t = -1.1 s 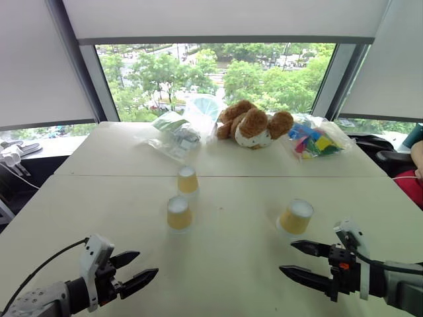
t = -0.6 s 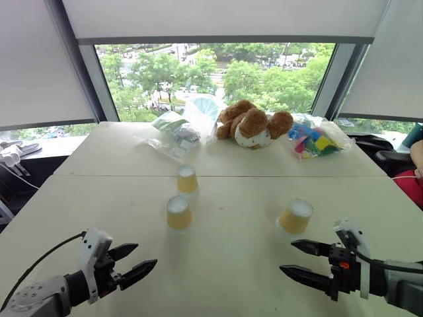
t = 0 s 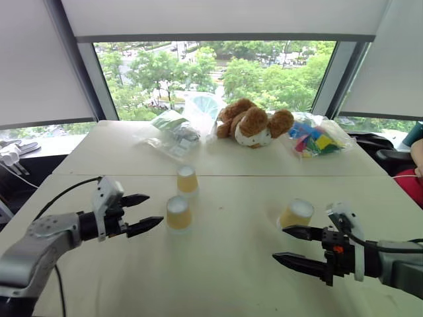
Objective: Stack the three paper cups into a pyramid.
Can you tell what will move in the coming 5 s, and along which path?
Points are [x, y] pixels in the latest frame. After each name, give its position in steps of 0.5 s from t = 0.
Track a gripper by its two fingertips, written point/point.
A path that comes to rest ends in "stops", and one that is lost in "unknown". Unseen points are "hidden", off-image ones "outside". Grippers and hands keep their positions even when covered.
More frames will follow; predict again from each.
yellow paper cup: [179, 214] [179, 214] [198, 218] [228, 226] [237, 228] stops
yellow paper cup: [187, 181] [187, 181] [187, 181] [187, 181] [187, 181] [187, 181] [187, 181] [188, 180] [195, 199] [203, 218] [207, 224]
left gripper: [150, 197]/[164, 217] [180, 195]/[188, 213] [206, 199]/[213, 215] [236, 206]/[245, 223] [238, 197]/[251, 224] [184, 172]/[202, 189] [170, 164]/[190, 177] [178, 164]/[194, 173] [190, 182]/[204, 195] [199, 198]/[212, 215] [203, 203]/[218, 222]
right gripper: [282, 229]/[272, 255] [278, 223]/[266, 249] [280, 224]/[267, 249] [285, 227]/[270, 251] [286, 226]/[271, 250] [285, 226]/[270, 250] [289, 215]/[272, 236] [294, 209]/[275, 228] [298, 210]/[278, 229] stops

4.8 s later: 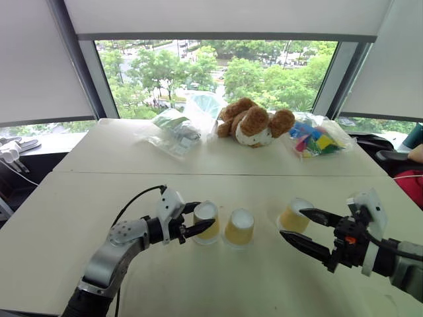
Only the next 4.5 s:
yellow paper cup: [295, 217] [295, 217] [295, 217] [295, 217] [290, 215] [267, 206] [244, 196] [229, 197] [224, 205] [224, 206]
left gripper: [202, 203]/[215, 220] [205, 202]/[221, 225] [192, 200]/[208, 225] [188, 213]/[201, 245] [190, 228]/[201, 265] [183, 223]/[195, 258] [176, 219]/[188, 251] [172, 219]/[186, 250] [174, 220]/[189, 251] [175, 221]/[191, 252]
right gripper: [299, 211]/[279, 230] [295, 211]/[277, 232] [299, 209]/[280, 228] [312, 204]/[290, 218] [310, 199]/[289, 210] [283, 188]/[264, 202] [256, 176]/[239, 194] [237, 174]/[223, 195] [231, 182]/[218, 203] [224, 180]/[215, 208]

